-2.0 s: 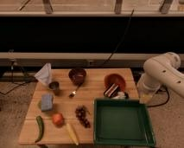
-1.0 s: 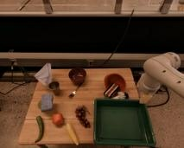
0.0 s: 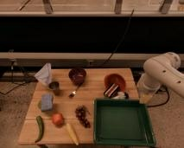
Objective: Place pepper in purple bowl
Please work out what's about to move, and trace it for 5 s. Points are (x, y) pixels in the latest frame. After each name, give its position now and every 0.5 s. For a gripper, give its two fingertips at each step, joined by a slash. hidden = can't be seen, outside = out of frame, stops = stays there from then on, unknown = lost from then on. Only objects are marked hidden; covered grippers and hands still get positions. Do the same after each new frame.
robot's right gripper: (141, 106)/(137, 88) (141, 106)/(137, 88) (141, 106)/(137, 88) (137, 111)/(132, 93) (122, 116)/(118, 98) (106, 120)/(102, 102) (94, 126)/(93, 107) (85, 128)/(85, 109) (85, 128)/(85, 109) (81, 131)/(81, 111) (67, 132)/(68, 112)

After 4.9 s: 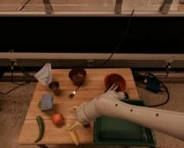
robot's right gripper: (68, 132)/(69, 112) (56, 135)/(59, 114) (47, 139)/(51, 117) (41, 141)/(44, 119) (37, 144)/(40, 121) (33, 145)/(36, 122) (34, 141)/(37, 120) (36, 138)/(38, 118) (38, 140)/(41, 120) (39, 139)/(43, 120) (37, 136)/(42, 118)

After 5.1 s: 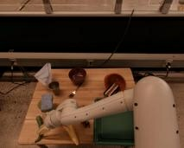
green pepper: (41, 128) (41, 128) (41, 128) (40, 129) (40, 128) (41, 128) (40, 126) (40, 125) (44, 124) (55, 122) (64, 116)
robot's right gripper: (36, 136)/(42, 118) (33, 137)/(39, 118) (33, 137)/(39, 118) (32, 136)/(37, 118) (33, 137)/(39, 118) (35, 133)/(38, 122) (35, 128)/(35, 127) (32, 125)/(33, 124) (41, 124)/(41, 123) (52, 123)/(52, 121) (62, 115)/(62, 113)

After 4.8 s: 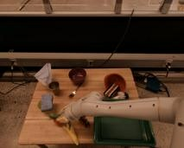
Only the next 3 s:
green pepper: (61, 119) (69, 112) (74, 103) (76, 100) (79, 94) (83, 86) (88, 78)
red-yellow peach: (60, 120) (62, 116) (65, 108) (66, 104) (64, 104) (61, 104) (57, 104)
robot's right gripper: (58, 118)/(58, 117) (67, 111)/(68, 109) (72, 103)/(72, 102) (74, 99)/(75, 98) (75, 99)/(75, 98) (81, 88)/(82, 87) (87, 78)/(87, 77)

